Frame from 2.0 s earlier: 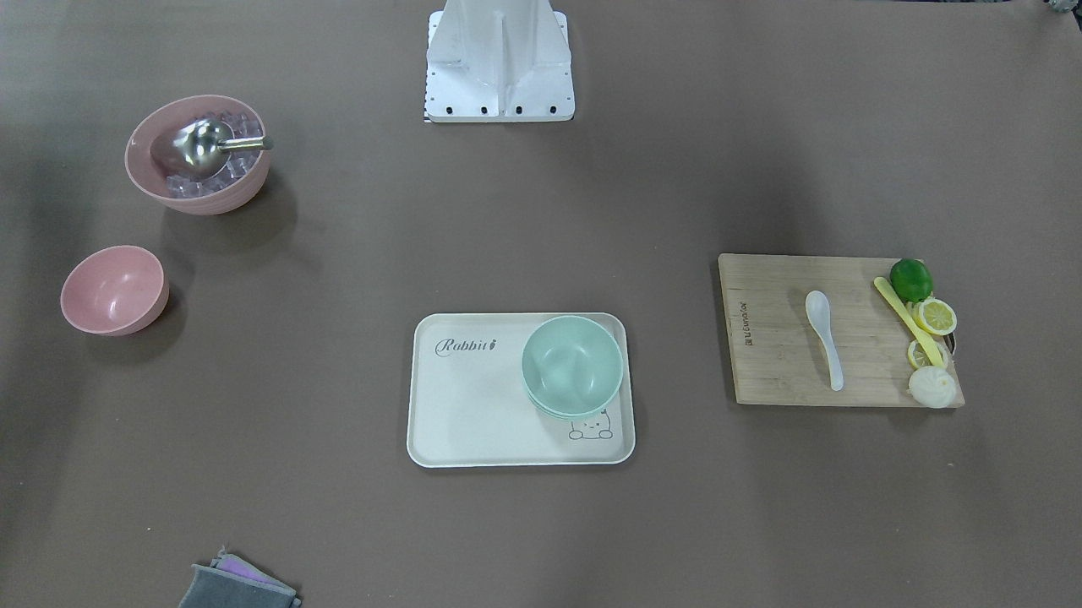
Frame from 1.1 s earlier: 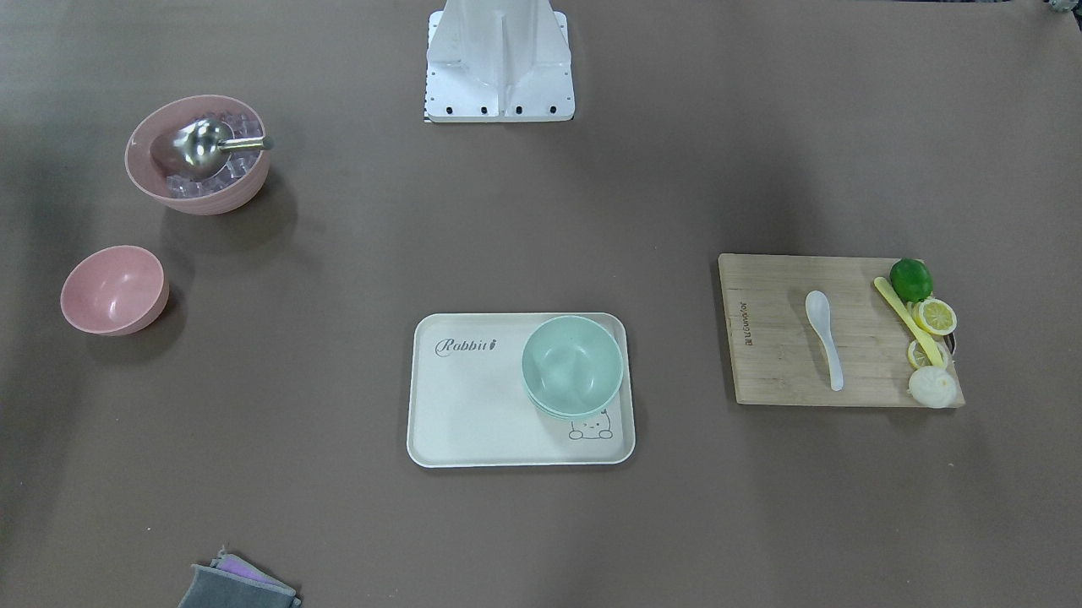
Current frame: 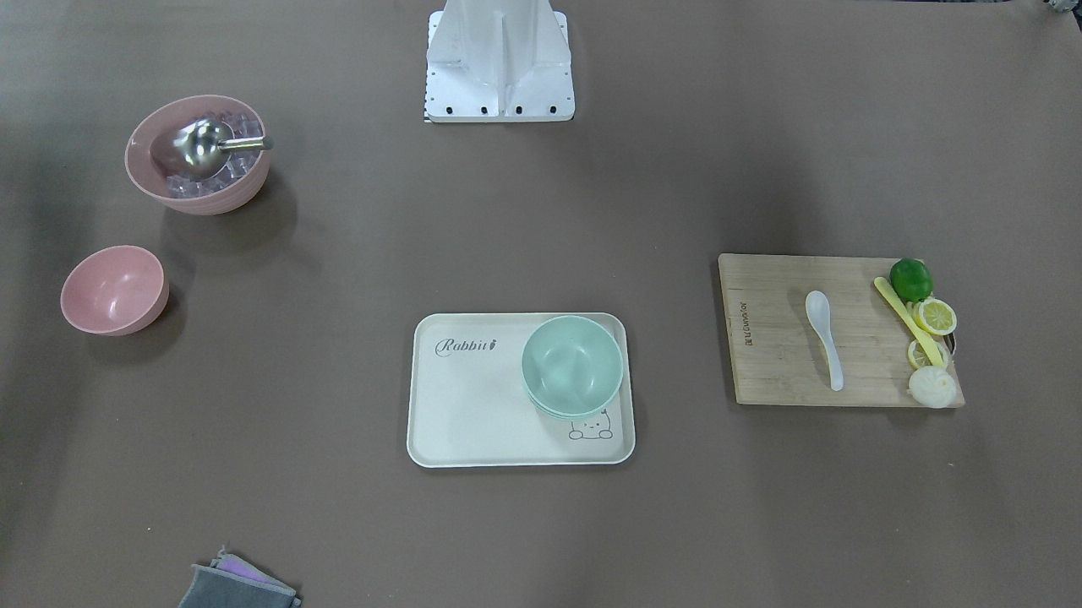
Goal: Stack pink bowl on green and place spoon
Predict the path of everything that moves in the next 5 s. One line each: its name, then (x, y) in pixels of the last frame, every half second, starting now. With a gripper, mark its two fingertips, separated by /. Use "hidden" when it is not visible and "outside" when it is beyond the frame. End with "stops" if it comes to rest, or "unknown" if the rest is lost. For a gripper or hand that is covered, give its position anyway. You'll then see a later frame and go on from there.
robot's left gripper: outside outside outside outside outside outside outside outside/(1075, 297) outside/(1063, 302) stops
robot's right gripper: outside outside outside outside outside outside outside (63, 276)/(2, 287) (102, 285)/(45, 296) (103, 291)/(72, 297) (90, 293)/(87, 293)

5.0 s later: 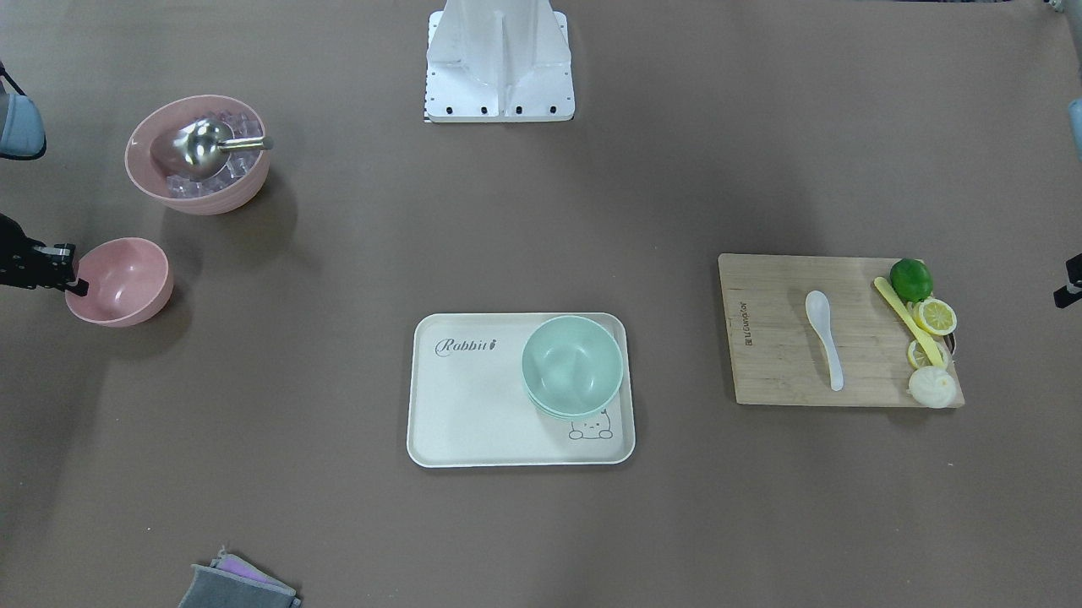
small pink bowl: (120, 282) (147, 305) (174, 328) (191, 347) (216, 354) (230, 356) (239, 356) (257, 355) (331, 348) (401, 350) (470, 353)
robot's left gripper: outside/(1059, 304) outside/(1020, 316) (977, 340)/(915, 332) (897, 347)/(837, 346) (867, 345)/(810, 344) (857, 350)/(806, 349) (837, 354)/(817, 353) (828, 349)/(818, 349) (837, 348)/(827, 348) stops
robot's right gripper: (90, 293)/(87, 293) (113, 309)/(111, 309) (144, 333)/(141, 333) (160, 350)/(157, 350) (186, 357)/(184, 357) (206, 358)/(203, 358) (210, 358)/(207, 358) (220, 356)/(218, 356) (299, 351)/(296, 351) (409, 360)/(406, 360) (465, 354)/(462, 354)

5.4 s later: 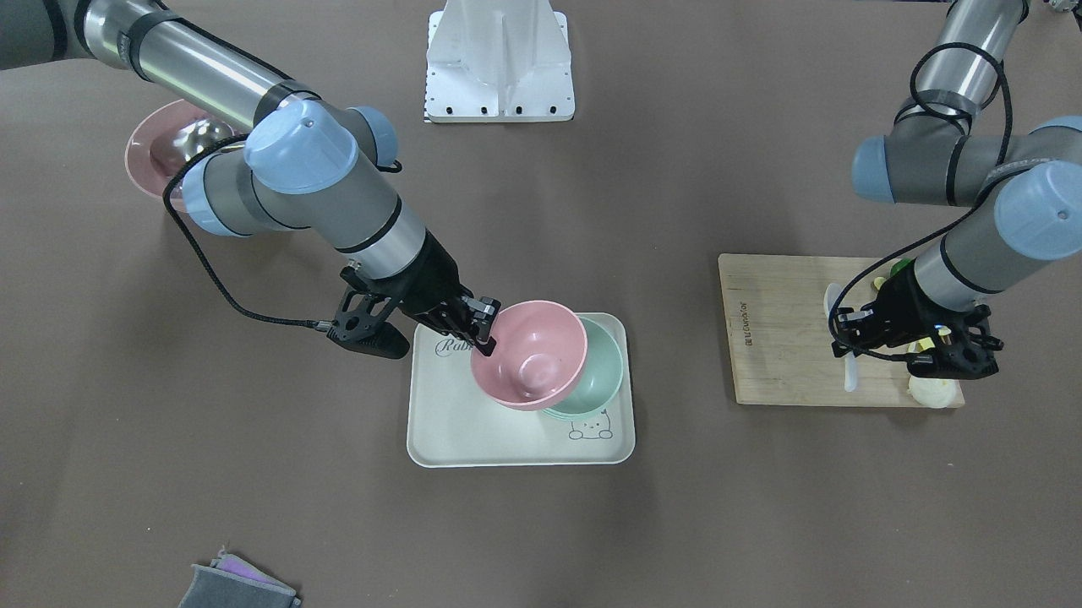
small pink bowl: (529, 355) (542, 350) (552, 345) (556, 342) (561, 341) (567, 340) (568, 348) (568, 356) stops
white spoon: (842, 333) (843, 334) (844, 335) (845, 336) (845, 336) (845, 336) (845, 336) (837, 336) (783, 334) (725, 335) (638, 351)
robot's left gripper: (845, 352)/(834, 352) (845, 353)/(834, 352) (846, 353)/(835, 353) (846, 354)/(836, 354) (847, 355)/(836, 354) (846, 355)/(836, 354) (847, 354)/(836, 354) (847, 354)/(836, 354) (829, 359)/(819, 359) (723, 355)/(712, 353) (613, 375)/(601, 372)
robot's right gripper: (493, 353)/(490, 353) (507, 347)/(505, 346) (518, 337)/(515, 337) (521, 336)/(518, 335) (527, 335)/(525, 334) (532, 335)/(529, 334) (534, 333)/(532, 332) (540, 340)/(523, 335) (553, 344)/(500, 329) (537, 350)/(481, 335) (453, 340)/(397, 333)

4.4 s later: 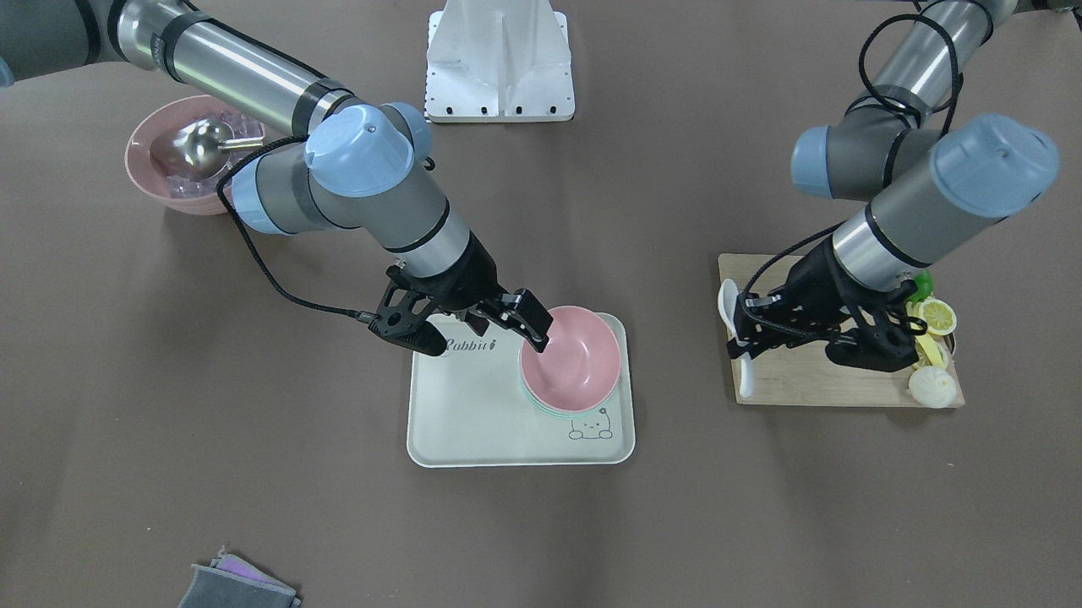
white spoon: (737, 333) (650, 348) (587, 367) (583, 387) stops
robot's left gripper: (741, 355)/(731, 354) (623, 374)/(612, 371) (579, 379)/(567, 375) (609, 379)/(548, 362) (823, 406)/(751, 390) (1053, 385)/(966, 376) outside/(1056, 347) outside outside outside outside
robot's right gripper: (543, 349)/(487, 335) (462, 340)/(406, 332) (432, 342)/(377, 337) (394, 359)/(339, 351) (219, 382)/(153, 377) outside outside outside outside outside outside

